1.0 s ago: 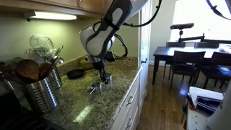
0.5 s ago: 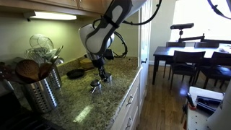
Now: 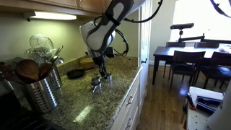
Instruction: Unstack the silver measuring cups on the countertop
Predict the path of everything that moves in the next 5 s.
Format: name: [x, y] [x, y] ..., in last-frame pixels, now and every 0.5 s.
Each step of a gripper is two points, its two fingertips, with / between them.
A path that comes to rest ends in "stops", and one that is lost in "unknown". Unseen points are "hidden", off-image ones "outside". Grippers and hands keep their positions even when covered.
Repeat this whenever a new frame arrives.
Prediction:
small silver measuring cup: [97, 80] [99, 78] [103, 79] [106, 80] [107, 81] [108, 81] [108, 81] [108, 81] [109, 82] [109, 83] [109, 84]
gripper: [106, 76]/[106, 78] [108, 75]/[108, 77] [112, 77]/[112, 79] [117, 79]/[117, 81] [118, 79]/[117, 81] [118, 78]/[118, 80] [118, 78]/[118, 80] [118, 78]/[118, 81] [119, 80]/[118, 82] [119, 80]/[118, 82] [119, 81]/[119, 84]

